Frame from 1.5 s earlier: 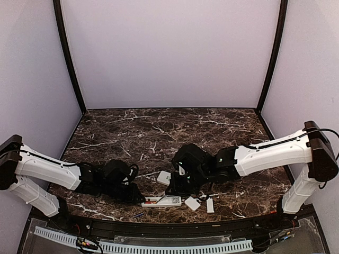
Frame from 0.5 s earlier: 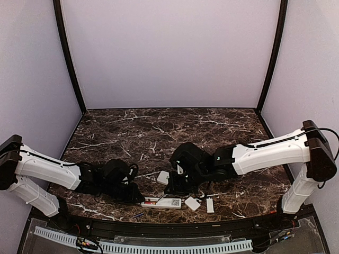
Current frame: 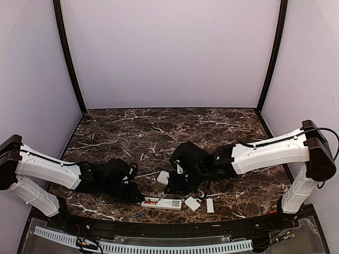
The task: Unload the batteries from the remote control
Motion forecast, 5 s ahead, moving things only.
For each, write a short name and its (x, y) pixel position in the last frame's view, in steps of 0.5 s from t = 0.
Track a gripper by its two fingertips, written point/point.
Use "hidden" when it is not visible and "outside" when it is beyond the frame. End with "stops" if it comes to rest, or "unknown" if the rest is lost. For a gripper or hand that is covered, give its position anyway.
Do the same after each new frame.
thin screwdriver: (165, 194) (166, 194) (167, 194) (166, 189) (165, 183) (165, 183) (165, 189) (165, 193) (165, 195) stops
robot's right gripper: (165, 192)/(167, 193) (166, 192)/(168, 192) (167, 192)/(169, 193) (168, 192)/(170, 193) (160, 180)/(162, 181) (170, 182)/(172, 183) (168, 189)/(170, 189) (166, 191)/(168, 191) (166, 193)/(168, 194) stops

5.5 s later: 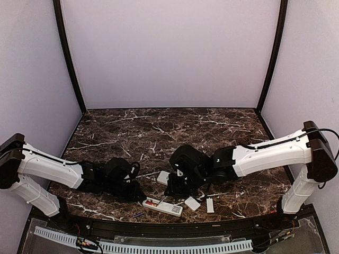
thin screwdriver: (166, 196) (168, 196) (169, 195) (168, 190) (167, 183) (168, 188) (170, 192) (170, 194) (170, 195) (169, 194) (166, 191)
robot's right gripper: (165, 194)/(168, 194) (167, 193)/(169, 193) (169, 191)/(171, 192) (167, 188)/(169, 189) (166, 181)/(168, 182) (174, 188)/(176, 189) (171, 190)/(174, 191) stops

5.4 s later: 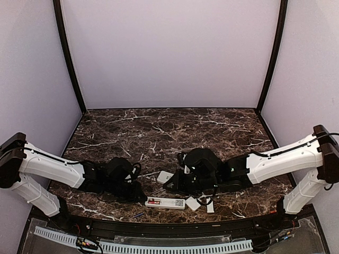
white remote with QR label: (165, 203) (165, 203) (165, 203) (165, 204) (165, 204) (162, 207) (159, 210) (147, 218) (134, 228) (130, 231) (130, 231)
red battery: (154, 202) (154, 202) (154, 203) (154, 203) (154, 203) (152, 203) (150, 204) (145, 211) (139, 219) (137, 221) (138, 221)
blue battery: (138, 215) (138, 215) (138, 215) (138, 215) (138, 215) (138, 215) (138, 215) (135, 216) (131, 217) hidden hidden
thin screwdriver: (164, 188) (168, 191) (171, 195) (170, 195) (171, 195) (169, 196) (168, 197) (169, 191) (170, 182) (172, 180) (174, 181)
robot's left gripper: (146, 200)/(147, 199) (146, 200)/(147, 199) (146, 199)/(147, 199) (146, 199)/(147, 199) (146, 199)/(147, 199) (146, 199)/(147, 199) (146, 199)/(147, 199) (147, 203)/(148, 203) (138, 193)/(148, 192) (126, 216)/(141, 220) (119, 227)/(137, 233)
robot's right gripper: (164, 186)/(166, 187) (171, 189)/(173, 190) (170, 193)/(173, 193) (169, 193)/(171, 194) (170, 193)/(172, 194) (170, 194)/(172, 194) (169, 194)/(172, 194) (159, 181)/(161, 182) (168, 176)/(170, 178) (177, 177)/(179, 178) (176, 178)/(178, 179)

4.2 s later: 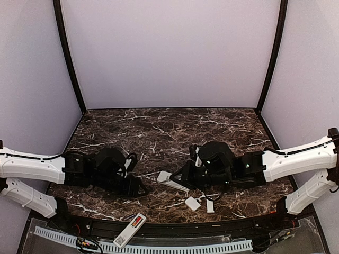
white remote with QR label: (130, 231) (130, 231) (130, 231) (129, 231) (139, 213) (149, 198) (154, 199) (158, 201) stops
red battery: (137, 221) (137, 221) (138, 221) hidden hidden (157, 188) (163, 193) (168, 198) (169, 201) stops
thin screwdriver: (171, 179) (173, 180) (175, 181) (175, 182) (185, 179) (193, 176) (193, 183) (193, 190) (190, 192) stops
robot's left gripper: (137, 194)/(148, 193) (121, 220)/(137, 225) (120, 228)/(138, 234) (124, 230)/(133, 234) (130, 209)/(137, 213) (145, 198)/(151, 203) (151, 200)/(155, 207) (155, 198)/(157, 207) (158, 199)/(160, 209) stops
robot's right gripper: (171, 177)/(173, 178) (178, 177)/(180, 178) (174, 178)/(176, 179) (176, 179)/(178, 180) (196, 170)/(198, 171) (197, 173)/(199, 174) (196, 183)/(198, 184) (195, 187)/(197, 188) (193, 191)/(195, 192) stops

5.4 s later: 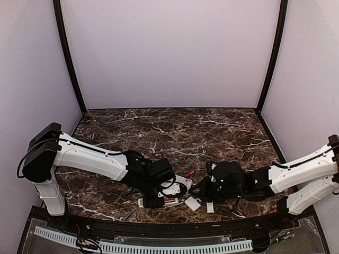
thin screwdriver: (190, 193) (188, 192) (187, 191) (192, 190) (189, 190) (183, 191) (175, 194) hidden hidden hidden hidden
robot's left gripper: (159, 199)/(160, 207) (159, 199)/(160, 207) (159, 199)/(160, 207) (159, 200)/(160, 208) (157, 187)/(160, 204) (137, 184)/(150, 190) (134, 198)/(143, 198) (137, 198)/(144, 198) (136, 199)/(144, 200) (137, 202)/(144, 203) (138, 204)/(145, 204)
robot's right gripper: (190, 191)/(192, 192) (189, 192)/(191, 193) (187, 191)/(189, 192) (194, 189)/(196, 190) (195, 190)/(197, 191) (185, 190)/(187, 190) (174, 192)/(177, 192) (169, 195)/(172, 195) (169, 196)/(171, 196) (167, 195)/(169, 195) (170, 195)/(173, 194)

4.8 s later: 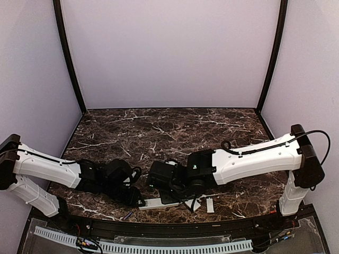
red battery: hidden hidden (171, 201) hidden hidden hidden hidden hidden hidden (189, 196) (189, 196)
robot's left gripper: (138, 204)/(145, 204) (139, 204)/(145, 205) (139, 204)/(145, 205) (139, 204)/(144, 204) (139, 204)/(144, 205) (139, 204)/(144, 205) (139, 204)/(144, 205) (139, 204)/(144, 205) (135, 196)/(148, 197) (116, 151)/(128, 148) (83, 137)/(97, 135)
robot's right gripper: (168, 195)/(171, 195) (172, 195)/(175, 195) (177, 195)/(180, 195) (171, 193)/(174, 193) (165, 195)/(168, 194) (163, 197)/(166, 196) (167, 197)/(170, 196) (174, 194)/(177, 193) (180, 187)/(183, 187) (215, 174)/(217, 174) (216, 176)/(218, 177)

